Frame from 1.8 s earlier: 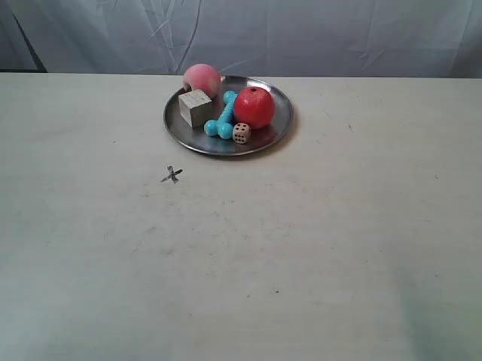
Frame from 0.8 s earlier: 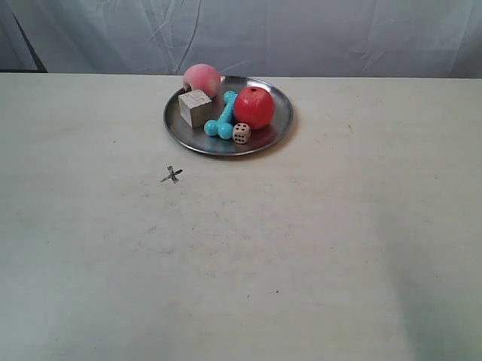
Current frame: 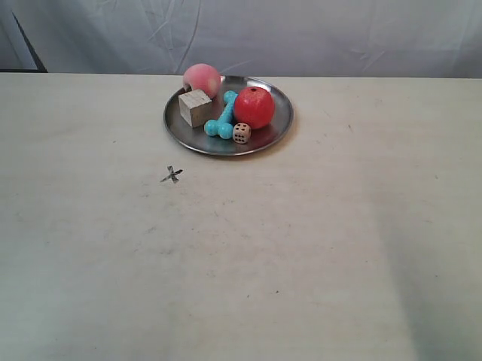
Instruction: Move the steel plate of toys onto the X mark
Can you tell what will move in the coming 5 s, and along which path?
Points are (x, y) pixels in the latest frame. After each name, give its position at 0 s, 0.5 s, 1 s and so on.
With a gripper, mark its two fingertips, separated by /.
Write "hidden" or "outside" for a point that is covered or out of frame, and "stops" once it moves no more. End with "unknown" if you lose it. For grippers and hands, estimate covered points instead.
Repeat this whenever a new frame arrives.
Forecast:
robot's left gripper: outside outside outside outside (69, 10)/(69, 10) (80, 46)/(81, 46) (121, 75)/(122, 75) (146, 124)/(165, 112) (167, 127)/(185, 113) (170, 125)/(181, 117) (170, 126)/(181, 118)
robot's right gripper: outside outside outside outside (446, 97)/(446, 97) (322, 87)/(322, 87) (294, 78)/(294, 78) (293, 109)/(293, 109) (291, 116)/(291, 116) (293, 110)/(300, 115) (284, 121)/(298, 136)

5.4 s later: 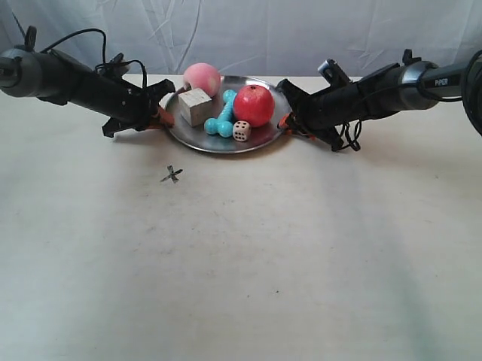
round steel plate: (227, 114) (227, 115) (219, 118) (210, 119) (199, 127) (183, 159) (170, 185) (166, 188) (154, 194) (146, 196) (145, 196)
pink toy peach: (202, 80) (200, 80) (193, 80) (182, 77) (167, 83) (141, 122) (124, 152) (142, 144) (156, 147) (181, 158) (195, 161)
red toy apple: (253, 105) (253, 106) (244, 110) (236, 112) (224, 122) (201, 162) (182, 194) (177, 195) (160, 204) (148, 207) (146, 204)
wooden cube: (195, 106) (194, 107) (184, 107) (171, 109) (157, 119) (138, 161) (121, 194) (116, 192) (103, 188) (95, 182) (95, 182)
turquoise toy bone: (225, 115) (224, 116) (214, 118) (204, 121) (191, 131) (168, 171) (148, 204) (143, 205) (124, 206) (112, 203) (111, 202)
small wooden die: (242, 131) (240, 132) (230, 137) (220, 142) (209, 155) (186, 199) (168, 233) (161, 231) (133, 236) (115, 236) (116, 234)
robot's left gripper: (173, 124)/(176, 122) (173, 126)/(176, 124) (160, 123)/(163, 122) (154, 121)/(157, 119) (127, 142)/(132, 141) (101, 208)/(109, 206) (99, 215)/(107, 213) (94, 211)/(102, 209) (66, 196)/(70, 196) (67, 187)/(70, 187) (54, 179)/(75, 179)
robot's right gripper: (278, 129)/(282, 133) (278, 133)/(279, 134) (267, 138)/(268, 139) (264, 131)/(265, 132) (249, 148)/(250, 149) (234, 180)/(236, 181) (234, 200)/(236, 201) (226, 198)/(234, 202) (210, 185)/(233, 200) stops

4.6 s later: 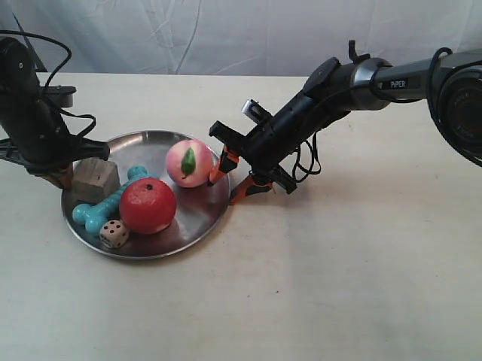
pink toy peach: (190, 163) (197, 160) (201, 159) stops
robot's left gripper: (67, 184)/(70, 184) (50, 179)/(72, 181) (22, 143)/(30, 144) outside outside outside outside outside outside outside outside
robot's right gripper: (210, 186)/(234, 201) (214, 188)/(237, 201) (257, 175)/(272, 176) (306, 146)/(306, 146) (388, 114)/(388, 114) outside outside outside outside stops

